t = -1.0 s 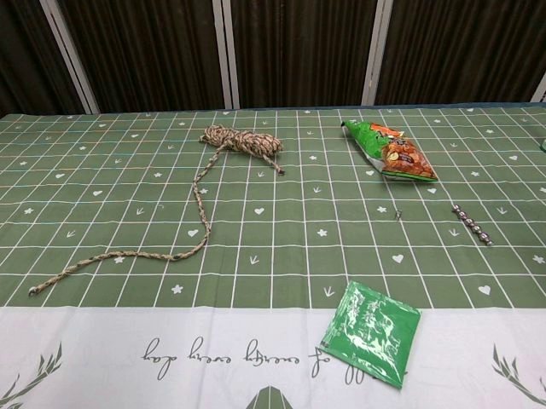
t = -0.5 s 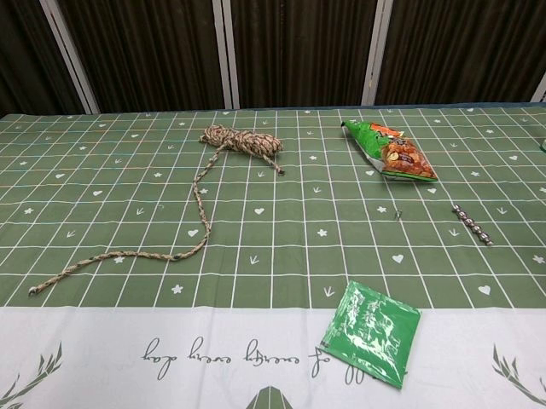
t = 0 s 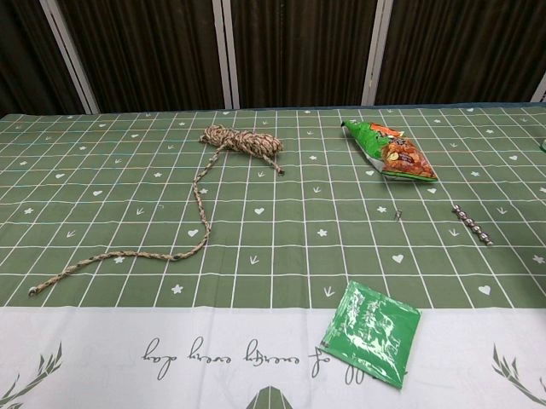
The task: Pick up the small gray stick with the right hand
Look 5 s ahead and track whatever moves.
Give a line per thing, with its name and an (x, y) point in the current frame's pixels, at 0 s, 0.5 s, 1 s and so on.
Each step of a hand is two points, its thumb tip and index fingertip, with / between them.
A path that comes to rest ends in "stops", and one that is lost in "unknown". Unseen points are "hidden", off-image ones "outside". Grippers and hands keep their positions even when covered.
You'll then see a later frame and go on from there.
small gray beaded stick: (473, 225) (473, 225) (473, 225) (473, 225) (469, 226) (466, 227) (460, 228) stops
right robot hand: outside (504, 233)/(496, 142) (506, 237)/(500, 152) (497, 228)/(491, 147) (484, 232)/(479, 152) (472, 239)/(467, 158) (454, 242)/(451, 163) (445, 226)/(443, 142) (457, 226)/(450, 180) (454, 234)/(444, 203) (452, 235)/(441, 213)

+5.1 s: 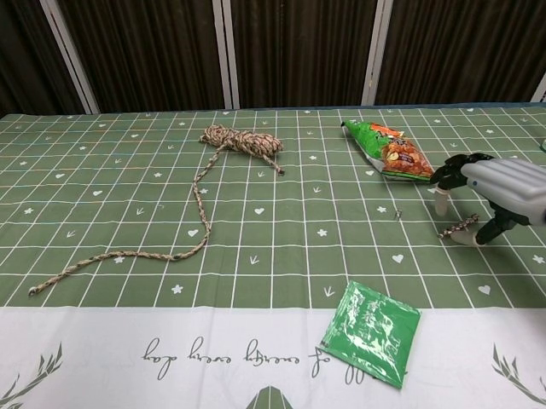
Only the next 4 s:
small gray beaded stick: (459, 226) (459, 226) (459, 226) (451, 224) (446, 220) (448, 201) (444, 184) (427, 178) (407, 177)
right robot hand: (451, 235)/(441, 214) (452, 239)/(444, 222) (448, 239)/(444, 228) (447, 240)/(441, 229) (441, 233)/(437, 224) (444, 206)/(443, 199) (438, 183)/(440, 175) (419, 170)/(424, 162) (399, 166)/(406, 159)

